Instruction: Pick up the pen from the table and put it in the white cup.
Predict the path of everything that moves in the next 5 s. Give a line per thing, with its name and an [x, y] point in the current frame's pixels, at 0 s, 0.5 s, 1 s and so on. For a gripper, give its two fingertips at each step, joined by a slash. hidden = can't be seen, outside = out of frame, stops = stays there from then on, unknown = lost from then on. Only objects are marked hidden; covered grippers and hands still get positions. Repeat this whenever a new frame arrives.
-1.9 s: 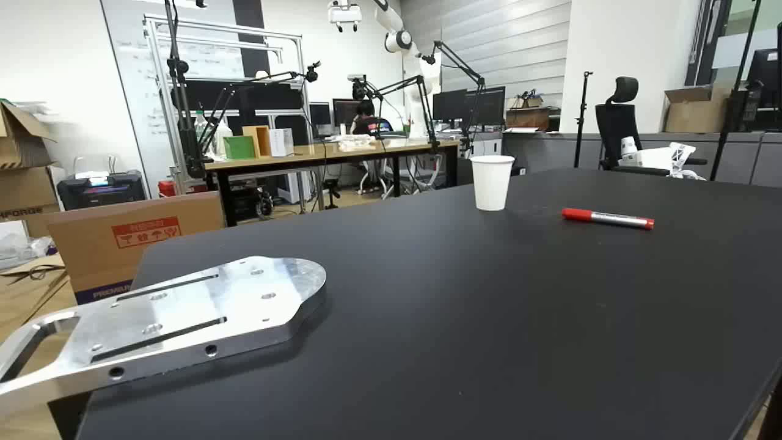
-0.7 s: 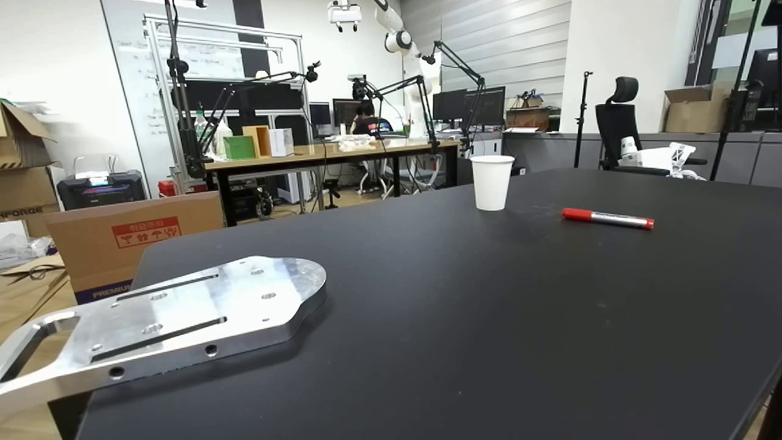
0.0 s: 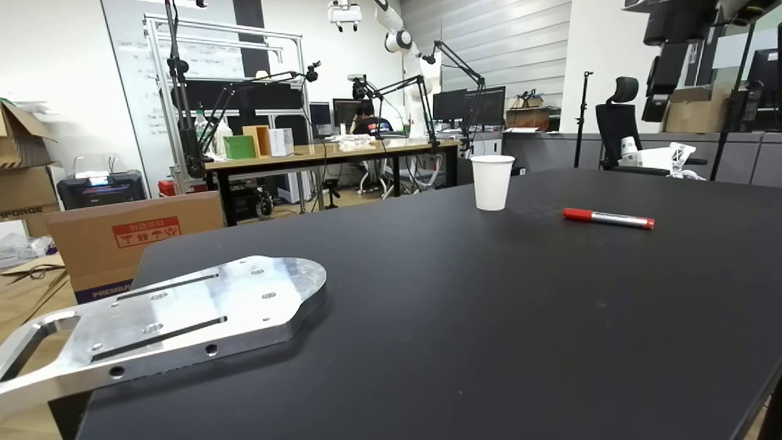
red marker pen: [608, 219] [608, 219] [608, 219] [608, 219] [608, 219] [608, 219] [609, 209] [608, 188] [590, 143] [565, 109] [547, 99]
gripper: [649, 120]/[653, 121] [640, 124]/[644, 126] [625, 138]/[624, 145] [612, 180]/[606, 191] [606, 198]/[598, 211] [606, 216]/[600, 224] [625, 221]/[622, 222] [618, 192]/[612, 191] [600, 150]/[592, 145] [572, 115]/[563, 108] [541, 100]/[534, 93]

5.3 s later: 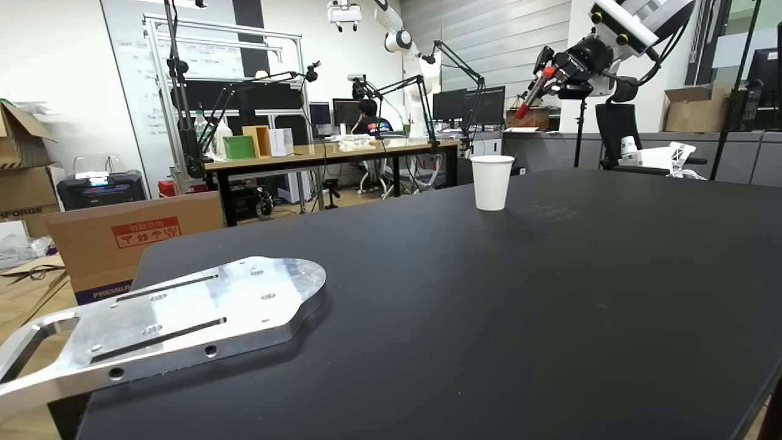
red marker pen: [535, 93] [536, 90] [536, 90] [530, 94] [523, 102] [513, 114] [503, 123] [499, 126] [497, 131] [496, 139] [494, 154]
gripper: [539, 96]/[532, 90] [540, 93]/[533, 87] [540, 93]/[533, 86] [537, 96]/[531, 89] [526, 106]/[520, 99] [520, 115]/[513, 109] [506, 124]/[500, 119] [501, 126]/[494, 121] [500, 134]/[494, 129] [498, 138]/[492, 133] [501, 141]/[490, 132]

